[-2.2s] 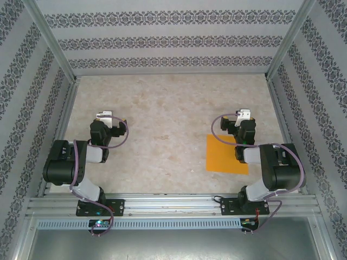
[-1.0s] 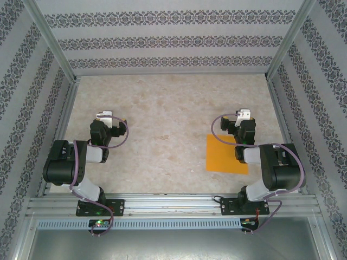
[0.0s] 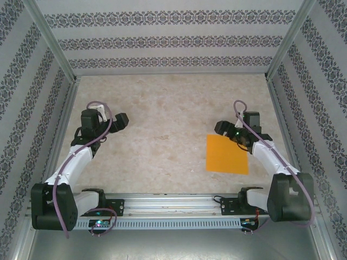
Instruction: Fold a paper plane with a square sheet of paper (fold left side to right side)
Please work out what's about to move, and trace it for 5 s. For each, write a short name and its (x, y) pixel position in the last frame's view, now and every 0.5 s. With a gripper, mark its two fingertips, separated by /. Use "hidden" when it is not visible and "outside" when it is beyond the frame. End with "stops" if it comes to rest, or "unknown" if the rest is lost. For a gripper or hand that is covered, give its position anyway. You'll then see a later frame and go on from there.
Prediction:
orange square paper sheet: (227, 154) (221, 153) (198, 144) (185, 139) (183, 138) (183, 138) (183, 138) (180, 138) (181, 132) (184, 118) (176, 112)
robot's left gripper: (110, 121)/(126, 117) (127, 132)/(140, 127) (128, 133)/(141, 128) (134, 136)/(145, 131) (160, 142)/(165, 140) (167, 144)/(171, 142) (167, 144)/(171, 143) (167, 144)/(171, 142) (160, 135)/(169, 132) (146, 117)/(155, 115) (156, 108)/(161, 110)
robot's right gripper: (217, 127)/(230, 134) (200, 145)/(211, 150) (179, 135)/(190, 141) (162, 129)/(174, 135) (185, 120)/(201, 125) (184, 127)/(201, 129) (181, 130)/(197, 131) (179, 135)/(189, 135) (183, 135)/(186, 135) (186, 112)/(187, 113) (175, 110)/(176, 110)

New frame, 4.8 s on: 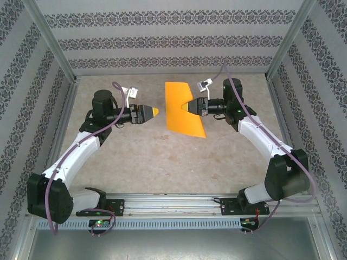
orange square paper sheet: (183, 110) (172, 113) (170, 119) (171, 139) (169, 142) (169, 141) (173, 141) (175, 141) stops
robot's left gripper: (152, 110)/(158, 111) (161, 111)/(164, 111) (163, 116)/(164, 116) (160, 139)/(160, 139) (158, 141)/(158, 141) (157, 136)/(163, 134) (166, 135)/(173, 132) (171, 137)/(176, 136) (173, 135)/(174, 135) stops
robot's right gripper: (182, 108)/(182, 108) (172, 110)/(172, 110) (180, 107)/(184, 108) (189, 125)/(194, 127) (185, 140)/(185, 140) (187, 141)/(187, 141) (186, 141)/(186, 141) (186, 140)/(186, 140) (185, 138)/(186, 138) (184, 132)/(190, 136) (177, 136)/(181, 139)

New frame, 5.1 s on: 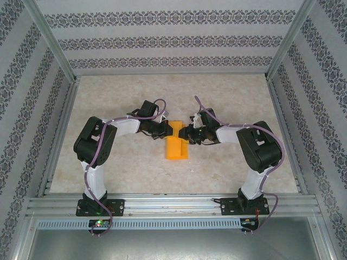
robot's left gripper: (174, 135)/(174, 135) (169, 130)/(175, 129) (167, 138)/(174, 135) (168, 141)/(174, 139) stops
robot's right gripper: (177, 137)/(180, 139) (181, 138)/(181, 138) (183, 139)/(183, 139) (184, 140)/(184, 140) (187, 133)/(191, 135) (196, 133)/(202, 135) (196, 133)/(202, 136) (195, 133)/(201, 136) (185, 138)/(185, 139) (183, 142)/(184, 142) (184, 143)/(184, 143)

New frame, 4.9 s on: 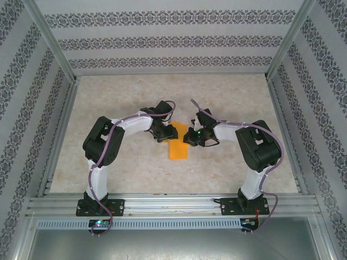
robot's left gripper: (168, 141)/(175, 140) (171, 131)/(177, 130) (178, 140)/(180, 139) (174, 146)/(176, 145) (170, 146)/(172, 146) (166, 143)/(167, 143) (174, 143)/(175, 143) (173, 145)/(173, 145) stops
robot's right gripper: (184, 143)/(184, 143) (184, 143)/(184, 143) (184, 143)/(184, 143) (184, 143)/(184, 143) (185, 143)/(185, 143) (185, 143)/(185, 143) (184, 143)/(184, 143) (184, 143)/(184, 143) (184, 142)/(184, 142) (177, 134)/(177, 134) (174, 136)/(174, 136)

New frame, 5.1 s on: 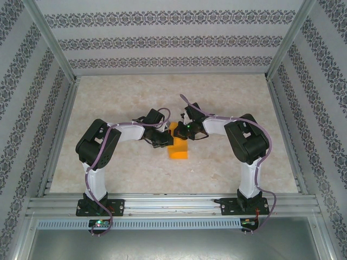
robot's left gripper: (173, 145)/(173, 145) (171, 149)/(171, 149) (169, 156)/(169, 156) (165, 164)/(165, 164) (168, 148)/(169, 148) (173, 147)/(173, 147) (173, 148)/(173, 148) (175, 149)/(175, 149) (175, 148)/(175, 148) (175, 142)/(175, 142) (174, 142)/(174, 142)
robot's right gripper: (175, 136)/(175, 136) (175, 137)/(175, 137) (175, 138)/(175, 138) (174, 138)/(174, 138) (174, 136)/(174, 136) (174, 136)/(174, 136) (178, 128)/(179, 128) (179, 149)/(179, 149) (180, 151)/(180, 151) stops

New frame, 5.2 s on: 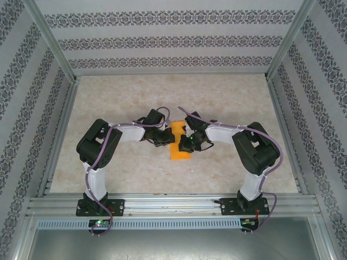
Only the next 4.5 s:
robot's left gripper: (174, 142)/(174, 142) (171, 137)/(172, 137) (167, 130)/(167, 130) (169, 127)/(169, 127) (175, 130)/(175, 130) (174, 129)/(174, 129) (174, 123)/(175, 123) (171, 117)/(171, 117) (168, 122)/(168, 122) (174, 137)/(174, 137)

